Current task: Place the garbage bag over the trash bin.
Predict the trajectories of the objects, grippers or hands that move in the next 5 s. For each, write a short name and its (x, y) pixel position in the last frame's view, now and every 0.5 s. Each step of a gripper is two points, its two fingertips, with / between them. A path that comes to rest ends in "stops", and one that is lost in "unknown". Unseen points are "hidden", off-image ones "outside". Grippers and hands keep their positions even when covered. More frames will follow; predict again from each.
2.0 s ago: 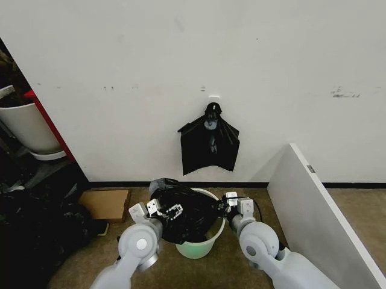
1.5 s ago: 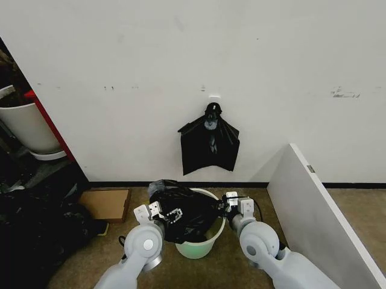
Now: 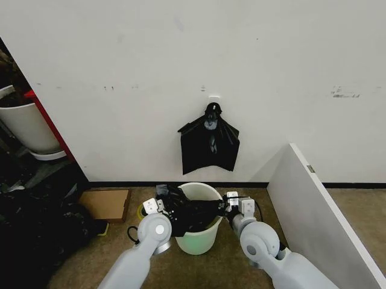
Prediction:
black garbage bag: (186, 212) (181, 207) (183, 205) (187, 205) (188, 205) (183, 204) (179, 203) (185, 207) (192, 217) (195, 223) (195, 223)
white and green trash bin: (196, 219) (184, 218) (183, 211) (185, 212) (184, 211) (180, 211) (178, 212) (179, 214) (182, 220) (184, 224) (184, 224)
robot's left gripper: (170, 215)/(170, 215) (157, 213)/(158, 213) (155, 208)/(155, 208) (157, 206)/(157, 206) (156, 205)/(156, 205) (153, 206)/(153, 206) (152, 204)/(152, 204) (149, 204)/(150, 204) (159, 201)/(159, 201) (162, 204)/(162, 204) (162, 204)/(162, 204)
robot's right gripper: (220, 200)/(220, 200) (222, 195)/(222, 195) (229, 194)/(229, 194) (239, 200)/(239, 200) (238, 199)/(237, 199) (235, 190)/(223, 196) (220, 182)/(203, 199) (235, 169)/(219, 176) (222, 179)/(207, 198) (213, 185)/(200, 200) (212, 192)/(207, 197)

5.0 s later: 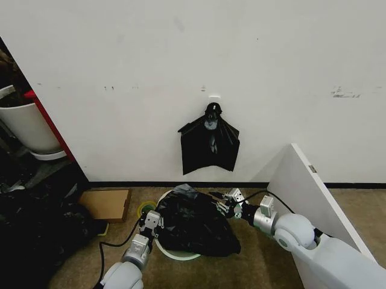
black garbage bag: (195, 223) (195, 222) (201, 221) (200, 216) (194, 208) (190, 206) (190, 210) (191, 213) (191, 214) (188, 211) (186, 207)
white and green trash bin: (184, 224) (184, 224) (188, 223) (188, 218) (185, 212) (183, 210) (185, 213) (186, 216) (187, 217) (186, 213) (185, 209)
large white board: (327, 236) (327, 236) (329, 236) (334, 234) (338, 236) (337, 243) stops
robot's left gripper: (162, 204)/(162, 204) (162, 204)/(162, 204) (162, 203)/(162, 203) (166, 200)/(166, 200) (157, 195)/(158, 195) (156, 194)/(156, 194) (161, 197)/(161, 197) (162, 198)/(162, 198) (163, 198)/(163, 199) (159, 198)/(160, 198) (156, 197)/(156, 197)
robot's right gripper: (212, 192)/(207, 197) (207, 197)/(207, 197) (218, 186)/(218, 186) (222, 192)/(222, 192) (228, 182)/(223, 184) (219, 184)/(205, 193) (212, 205)/(195, 214) (207, 217)/(192, 224) (199, 222)/(194, 224) (195, 224)/(194, 224) (190, 246)/(189, 246)

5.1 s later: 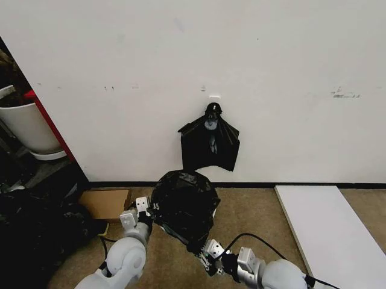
large white board: (335, 244) (335, 244) (335, 244) (336, 242) (338, 239) (340, 237) (336, 234) (330, 235) stops
robot's left gripper: (156, 197)/(157, 197) (160, 204)/(160, 204) (162, 209)/(163, 209) (155, 206)/(155, 206) (149, 198)/(149, 197) (152, 201)/(152, 201) stops
robot's right gripper: (189, 248)/(189, 248) (191, 246)/(191, 246) (202, 243)/(202, 243) (206, 235)/(204, 239) (216, 227)/(207, 244) (218, 199)/(197, 213) (207, 206)/(194, 216) (203, 211)/(201, 212) (206, 201)/(206, 201) (218, 188)/(218, 188) (225, 194)/(225, 194)

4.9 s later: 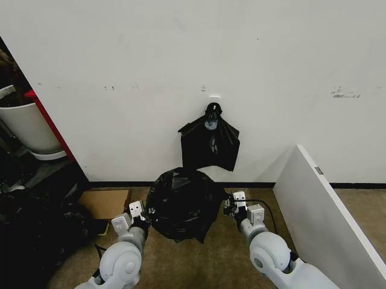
black garbage bag: (184, 204) (183, 201) (182, 199) (179, 195) (179, 197) (182, 199) (182, 198) (188, 201) (180, 203) (184, 224) (189, 240)
white and green trash bin: (183, 204) (181, 202) (180, 200) (178, 197) (177, 199) (180, 201) (180, 200) (186, 203) (178, 204) (183, 223) (189, 235)
robot's left gripper: (153, 203)/(153, 203) (156, 203)/(156, 202) (157, 202)/(157, 202) (152, 197)/(152, 197) (152, 200)/(153, 200) (154, 202)/(155, 202) (154, 202)/(155, 202) (159, 205)/(159, 205) (151, 202)/(151, 202) (162, 204)/(162, 204) (171, 209)/(171, 209)
robot's right gripper: (223, 192)/(223, 192) (224, 201)/(224, 201) (226, 204)/(226, 204) (231, 211)/(220, 213) (215, 226)/(202, 226) (205, 227)/(197, 227) (205, 229)/(205, 229) (213, 230)/(213, 230) (227, 226)/(219, 229) (269, 194)/(252, 196) (253, 197)/(239, 204)

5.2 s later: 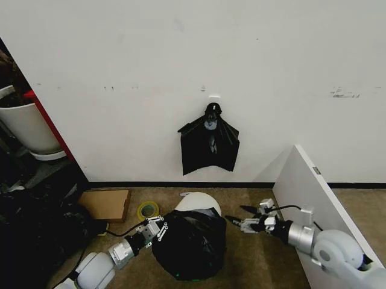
black garbage bag: (190, 243) (193, 247) (195, 248) (195, 247) (198, 245) (198, 237) (194, 217) (196, 202) (204, 201) (212, 204) (214, 207)
white and green trash bin: (191, 237) (195, 241) (196, 242) (197, 241) (199, 240) (197, 234) (193, 216) (195, 202) (203, 202) (210, 205) (213, 207)
robot's left gripper: (175, 211)/(175, 211) (180, 215)/(181, 215) (181, 215)/(181, 215) (182, 214)/(182, 214) (185, 218)/(186, 219) (181, 210)/(181, 210) (167, 194)/(167, 194) (164, 190)/(164, 190) (176, 192)/(177, 192) (185, 194)/(185, 194) (189, 197)/(190, 197)
robot's right gripper: (242, 206)/(230, 214) (226, 213)/(216, 221) (221, 217)/(218, 220) (219, 215)/(219, 215) (220, 204)/(220, 204) (227, 194)/(223, 196) (243, 182)/(229, 184) (225, 195)/(222, 196) (215, 206)/(215, 206) stops

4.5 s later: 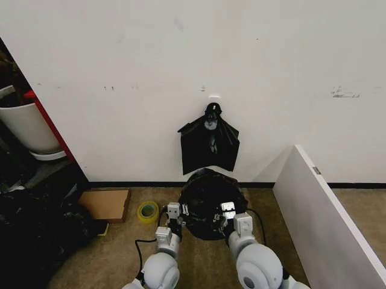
black garbage bag: (212, 204) (214, 207) (217, 210) (219, 212) (221, 215) (222, 217) (222, 217) (222, 216) (223, 216) (221, 217) (220, 216)
white and green trash bin: (210, 205) (213, 207) (216, 210) (218, 213) (219, 216) stops
robot's left gripper: (185, 194)/(185, 194) (189, 197)/(190, 197) (189, 198)/(189, 198) (190, 201)/(190, 201) (192, 204)/(192, 204) (194, 204)/(194, 204) (194, 207)/(194, 207) (193, 204)/(193, 204) (195, 205)/(195, 205) (190, 205)/(190, 205) (187, 202)/(187, 202)
robot's right gripper: (216, 208)/(216, 208) (215, 207)/(214, 207) (213, 208)/(213, 208) (214, 208)/(214, 208) (214, 208)/(214, 208) (216, 208)/(216, 208) (217, 208)/(217, 208) (212, 203)/(212, 203) (209, 201)/(209, 201) (204, 198)/(204, 198) (206, 201)/(206, 201)

